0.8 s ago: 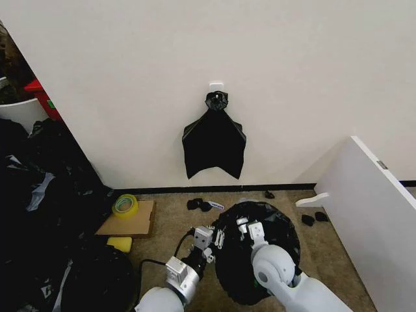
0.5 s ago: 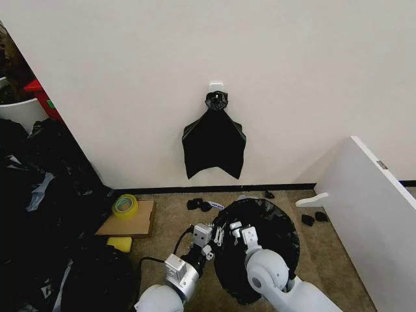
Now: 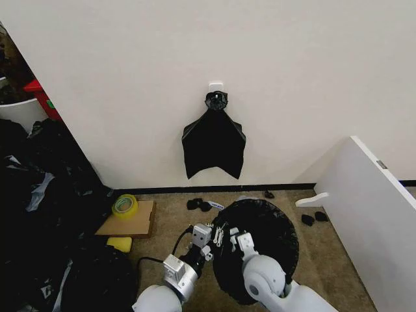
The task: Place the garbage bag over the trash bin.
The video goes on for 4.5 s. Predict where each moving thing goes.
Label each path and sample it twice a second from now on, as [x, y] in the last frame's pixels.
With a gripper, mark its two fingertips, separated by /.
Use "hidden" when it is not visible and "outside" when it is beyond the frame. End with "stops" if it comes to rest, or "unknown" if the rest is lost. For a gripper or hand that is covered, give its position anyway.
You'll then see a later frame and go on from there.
black garbage bag: [255, 250] [240, 237] [225, 227] [214, 224] [211, 226] stops
white trash bin: [253, 251] [239, 238] [224, 229] [212, 227] stops
robot's left gripper: [225, 216]/[226, 217] [213, 209]/[214, 210] [188, 206]/[189, 206] [182, 213]/[185, 212] [178, 216]/[191, 211] [151, 201]/[176, 201] [121, 212]/[153, 212] [125, 216]/[158, 217] [127, 216]/[159, 217] unknown
robot's right gripper: [226, 239]/[226, 240] [231, 231]/[225, 233] [246, 218]/[226, 224] [252, 216]/[227, 222] [253, 216]/[228, 220] [283, 204]/[253, 207] [293, 211]/[259, 214] [295, 213]/[261, 214] [291, 212]/[256, 213] unknown

